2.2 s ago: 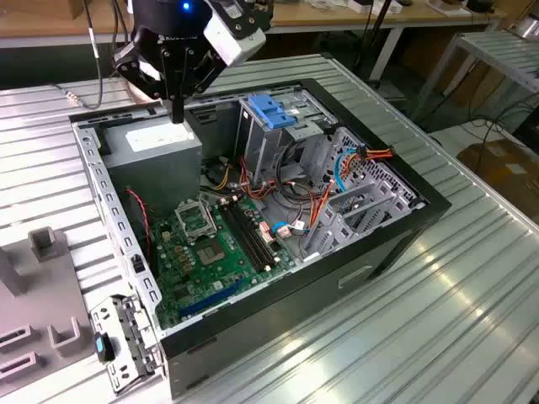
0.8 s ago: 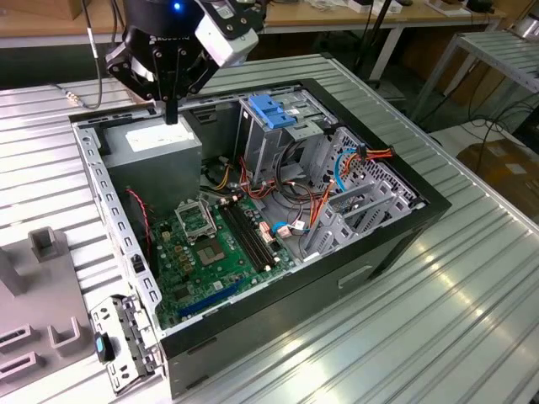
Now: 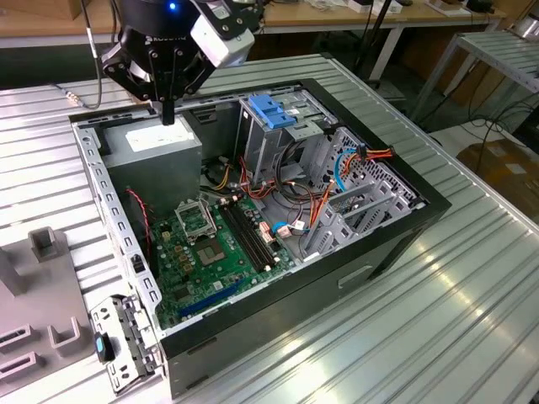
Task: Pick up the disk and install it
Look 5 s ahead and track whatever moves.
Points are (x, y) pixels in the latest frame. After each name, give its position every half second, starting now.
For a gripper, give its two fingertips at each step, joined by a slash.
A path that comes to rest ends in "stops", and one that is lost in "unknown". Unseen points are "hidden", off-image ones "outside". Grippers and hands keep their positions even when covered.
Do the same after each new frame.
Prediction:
gripper: (170, 122)/(169, 122) (168, 123)/(168, 123) (167, 123)/(166, 123) (165, 123)/(164, 123) (163, 124)/(162, 124) (161, 124)/(160, 124) (158, 124)/(158, 124) (155, 124)/(154, 124) (151, 124)/(150, 125) (146, 124)/(145, 124) (141, 124)/(140, 124)

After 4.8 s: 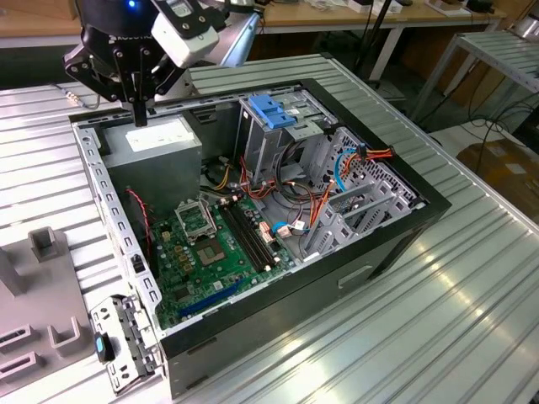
gripper: (143, 124)/(142, 124) (137, 124)/(136, 125) (131, 125)/(130, 125) (125, 126)/(125, 126) (119, 127)/(119, 127) (112, 129)/(111, 129) (108, 129)/(107, 129) (103, 130)/(103, 130) (98, 131)/(98, 131) (90, 133)/(90, 133) (83, 134)/(82, 134)

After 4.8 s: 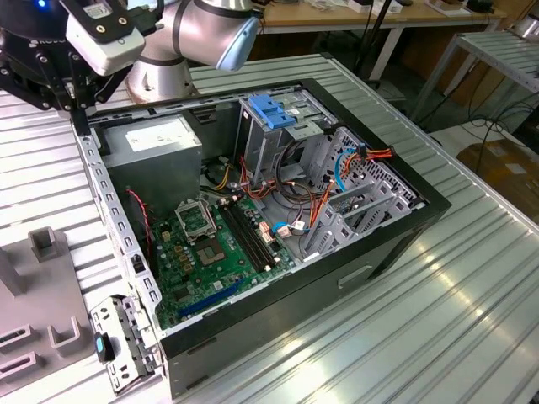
gripper: (86, 133)/(85, 134) (77, 135)/(76, 135) (70, 134)/(69, 134) (65, 134)/(65, 134) (48, 137)/(47, 137) (25, 142)/(25, 142) (5, 146)/(4, 146) outside outside outside outside

